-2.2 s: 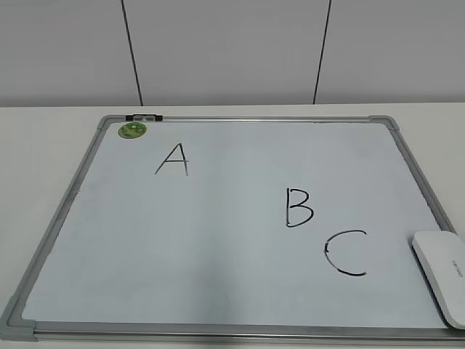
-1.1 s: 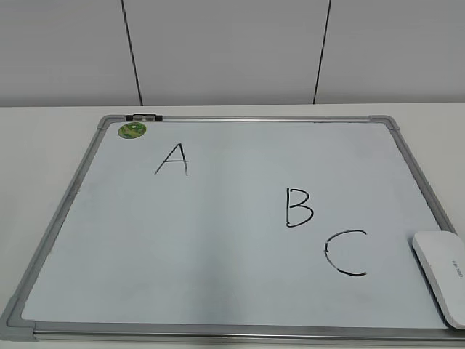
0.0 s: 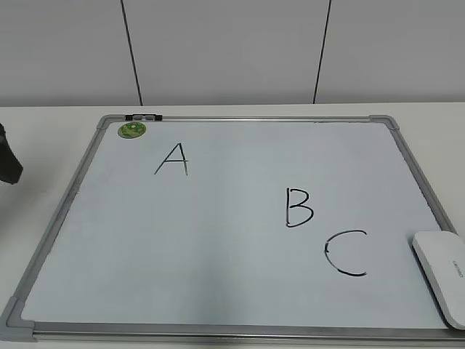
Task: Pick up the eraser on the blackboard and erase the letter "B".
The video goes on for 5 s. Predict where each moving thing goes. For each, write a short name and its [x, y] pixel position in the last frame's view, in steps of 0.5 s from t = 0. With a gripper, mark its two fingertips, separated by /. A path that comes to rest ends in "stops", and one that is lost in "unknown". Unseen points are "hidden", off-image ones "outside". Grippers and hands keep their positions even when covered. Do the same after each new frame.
left gripper: [15, 183]/[0, 183] [47, 187]/[22, 188] [68, 187]/[41, 189] [72, 191]/[49, 194] [70, 200]/[51, 203] [70, 202]/[58, 204] stops

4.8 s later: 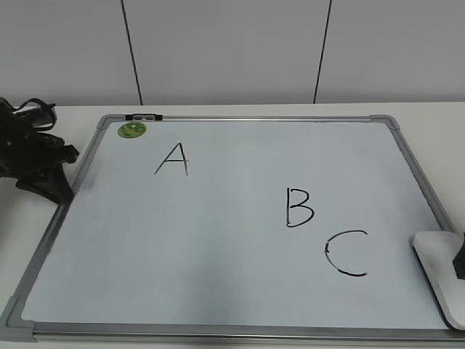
white board eraser: [450, 278] [450, 278] [450, 278] [450, 278] [450, 278] [448, 278] [444, 266] [404, 209] [339, 178] [312, 176] [317, 175]
right gripper: [458, 278]/[464, 273] [439, 283]/[464, 278] [435, 285]/[464, 280] [431, 288]/[464, 282] [427, 292]/[464, 285] [429, 294]/[464, 286] [427, 281]/[463, 271] [385, 222]/[430, 209] [323, 190]/[359, 173] [303, 192]/[329, 170] [309, 190]/[333, 168]

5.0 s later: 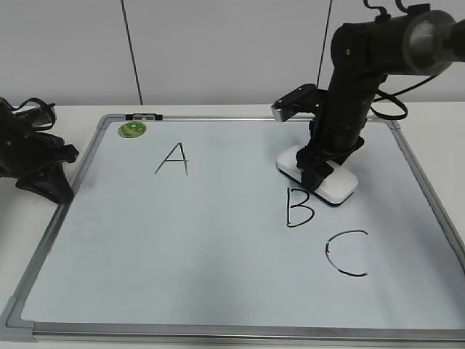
white board eraser: [317, 174] [317, 177] [288, 188] [282, 191] [276, 194] [294, 187] [319, 177] [332, 175] [315, 176] [310, 179] [302, 183]
right gripper: [309, 190]/[333, 168] [309, 193]/[333, 171] [281, 205]/[302, 181] [275, 208]/[296, 184] [269, 211]/[291, 186] [286, 203]/[309, 179] [311, 193]/[335, 170] [321, 191]/[350, 168] [305, 193]/[331, 170] [301, 196]/[326, 172] [295, 200]/[318, 175]

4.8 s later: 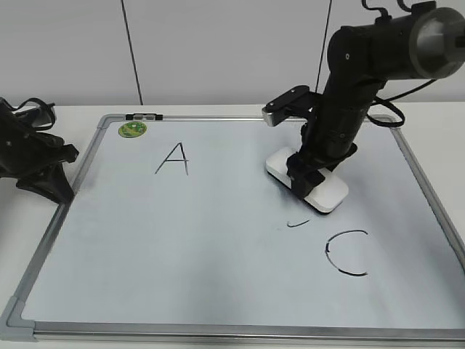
white board eraser: [307, 180] [296, 186] [280, 195] [269, 201] [288, 192] [327, 171] [383, 156] [416, 169] [411, 183] stops
left gripper: [69, 202]/[60, 204] [69, 202]/[60, 204] [69, 202]/[60, 204] [69, 202]/[60, 204] [69, 202]/[60, 204] [69, 202]/[60, 204] [69, 202]/[60, 204] [69, 202]/[60, 204] [69, 202]/[60, 204] [69, 199]/[59, 201] [67, 174]/[49, 177]
right gripper: [299, 197]/[323, 173] [288, 204]/[311, 179] [274, 214]/[295, 188] [263, 220]/[284, 194] [280, 210]/[303, 185] [317, 188]/[344, 164] [368, 167]/[403, 151] [397, 176]/[440, 170] [392, 191]/[438, 187] [393, 190]/[439, 186] [415, 155]/[451, 152]

